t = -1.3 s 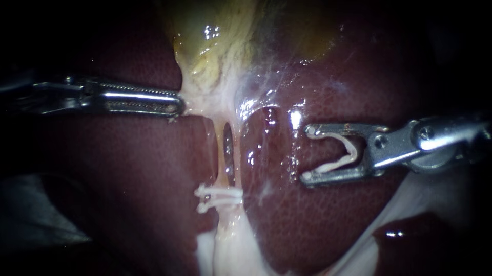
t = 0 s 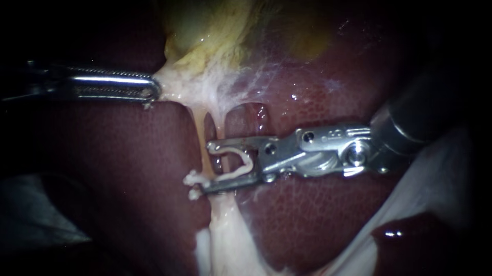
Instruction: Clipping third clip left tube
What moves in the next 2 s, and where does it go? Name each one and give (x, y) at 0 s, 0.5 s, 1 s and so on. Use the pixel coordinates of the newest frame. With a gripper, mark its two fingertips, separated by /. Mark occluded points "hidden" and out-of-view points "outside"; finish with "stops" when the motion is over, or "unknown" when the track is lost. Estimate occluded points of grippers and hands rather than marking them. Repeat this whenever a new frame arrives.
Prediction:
white surgical clip: (229, 165) (219, 163) (207, 161) (200, 152) (198, 140)
right gripper: (208, 146)/(200, 188) (198, 144)/(193, 185) (181, 143)/(181, 182) (172, 142)/(173, 167) (170, 136)/(170, 147)

